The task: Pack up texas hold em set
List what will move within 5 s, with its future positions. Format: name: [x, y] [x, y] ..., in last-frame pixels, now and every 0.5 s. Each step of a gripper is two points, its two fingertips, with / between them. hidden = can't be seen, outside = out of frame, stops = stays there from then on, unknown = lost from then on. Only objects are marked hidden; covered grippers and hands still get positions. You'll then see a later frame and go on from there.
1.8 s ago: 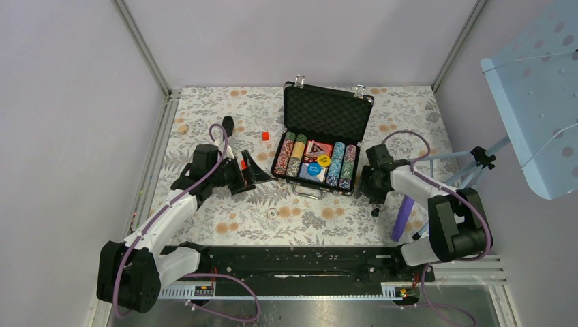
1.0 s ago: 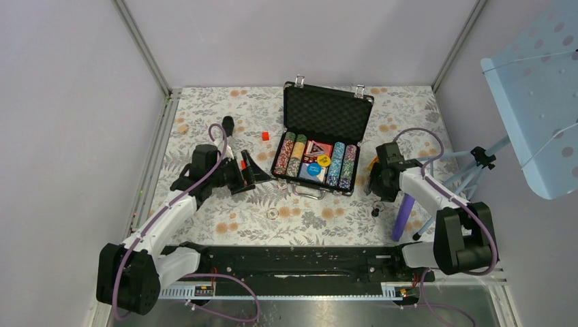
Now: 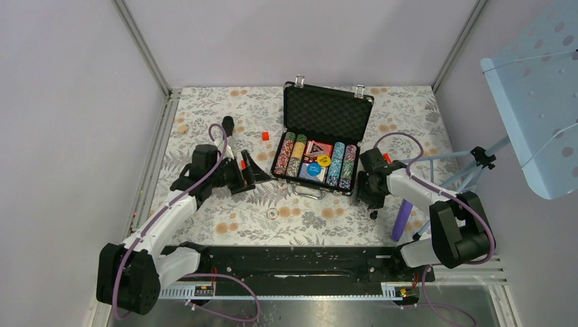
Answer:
robot's left gripper: [255, 185]/[271, 177] [255, 185]/[271, 177] [252, 186]/[268, 179] [242, 185]/[260, 177] [253, 203]/[279, 201] [256, 206]/[282, 204] [259, 212]/[279, 210] [261, 212]/[278, 211] [266, 213]/[279, 212] stops
robot's right gripper: [356, 204]/[368, 207] [339, 210]/[352, 212] [304, 219]/[316, 218] [288, 218]/[302, 214] [306, 197]/[322, 194] [329, 208]/[344, 206] [329, 209]/[345, 207] stops

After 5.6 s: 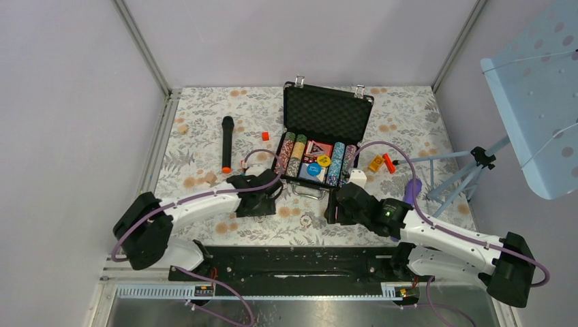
robot's left gripper: [249, 213]/[269, 211] [250, 216]/[272, 214] [252, 216]/[269, 215] [255, 216]/[267, 215] [256, 216]/[267, 215] [257, 216]/[270, 216] [257, 217]/[269, 216] [258, 217]/[268, 216] [263, 217]/[273, 217] [265, 213]/[277, 214] [257, 220]/[273, 220]

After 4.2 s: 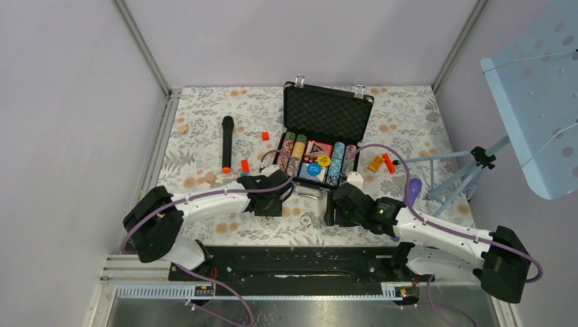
robot's left gripper: [267, 213]/[277, 213] [258, 218]/[275, 219] [257, 220]/[272, 220] [259, 219]/[272, 219] [262, 218]/[272, 218] [264, 216]/[272, 216] [265, 213]/[279, 213] [271, 216]/[289, 219] [273, 219]/[290, 221] [276, 219]/[290, 222] [279, 220]/[290, 222]

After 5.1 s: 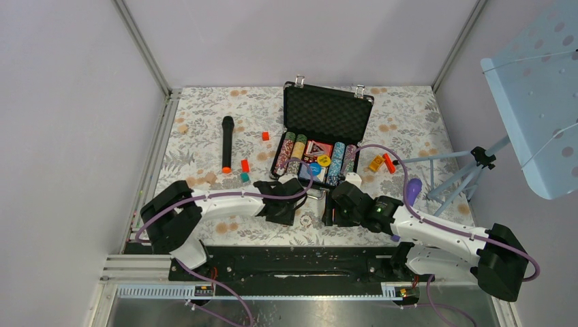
robot's left gripper: [279, 221]/[289, 222] [281, 221]/[290, 223] [280, 218]/[295, 221] [278, 219]/[294, 223] [279, 219]/[292, 222] [282, 220]/[291, 222] [282, 220]/[291, 222] [280, 219]/[298, 224] stops
robot's right gripper: [323, 219]/[339, 219] [323, 219]/[339, 219] [323, 219]/[339, 219] [323, 219]/[339, 218] [323, 218]/[339, 218] [323, 219]/[339, 218] [323, 218]/[339, 218] [323, 218]/[339, 218] [337, 213]/[352, 216] stops

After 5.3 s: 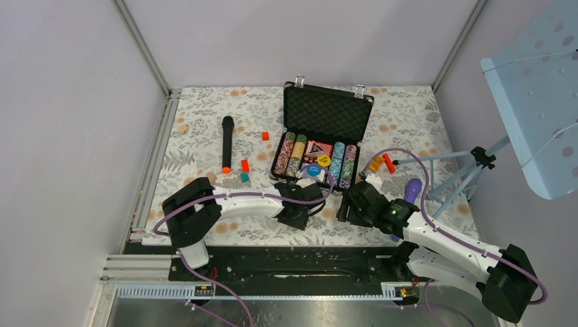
robot's right gripper: [337, 215]/[353, 218] [337, 215]/[353, 218] [337, 216]/[352, 219] [337, 216]/[352, 219] [337, 216]/[352, 219] [337, 216]/[352, 219] [337, 217]/[352, 220] [329, 216]/[344, 219] [319, 216]/[333, 220] [308, 209]/[320, 215] [302, 205]/[312, 211]

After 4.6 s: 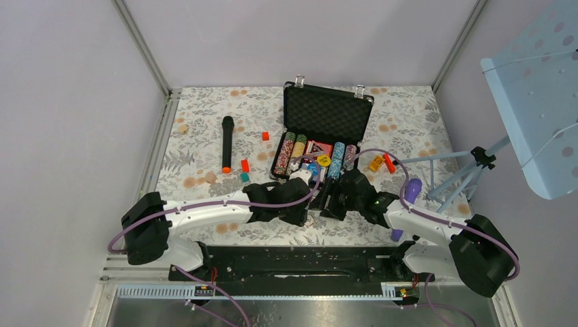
robot's left gripper: [296, 215]/[306, 219] [296, 215]/[306, 219] [296, 214]/[306, 218] [297, 214]/[307, 218] [297, 214]/[307, 218] [278, 187]/[299, 190] [245, 177]/[265, 173] [227, 183]/[248, 176] stops
robot's right gripper: [308, 206]/[319, 213] [300, 205]/[309, 211] [300, 208]/[307, 213] [300, 211]/[304, 213] [301, 212]/[301, 212] [309, 193]/[309, 193] [303, 170]/[303, 170] [279, 163]/[279, 163] [273, 169]/[273, 169] [273, 172]/[273, 172] [275, 167]/[275, 167]

